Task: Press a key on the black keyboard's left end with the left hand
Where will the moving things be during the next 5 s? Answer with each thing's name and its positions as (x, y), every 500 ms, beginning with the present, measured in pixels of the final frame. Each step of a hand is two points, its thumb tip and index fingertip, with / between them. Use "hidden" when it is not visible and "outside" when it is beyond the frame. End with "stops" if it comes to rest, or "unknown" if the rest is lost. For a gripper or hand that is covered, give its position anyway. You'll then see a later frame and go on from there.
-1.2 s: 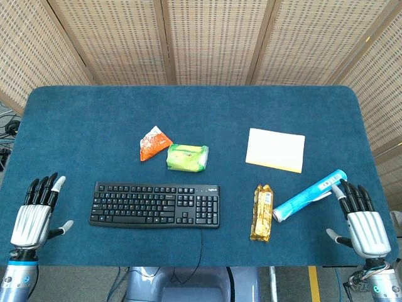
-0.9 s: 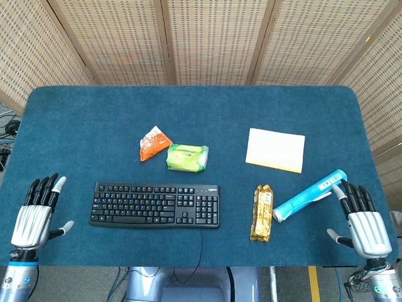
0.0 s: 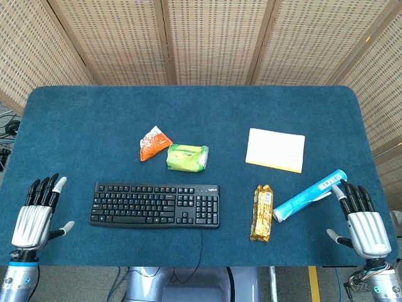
left robot hand: (73, 222)/(65, 178) (68, 208)/(63, 173) (78, 208)/(83, 178) (85, 209)/(93, 182) (88, 207)/(98, 183) (96, 206)/(104, 186) (97, 208)/(106, 188) (97, 208)/(106, 189) (97, 206)/(106, 188) (102, 205)/(110, 188) (102, 206)/(111, 187)

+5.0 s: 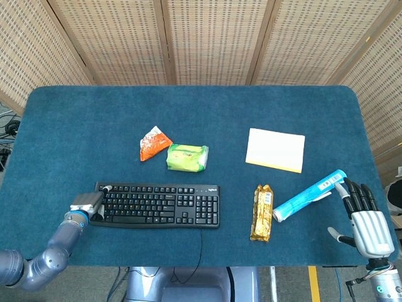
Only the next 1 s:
left robot hand: (102, 206)/(111, 187) (106, 202)/(114, 179) (107, 217)/(109, 180)

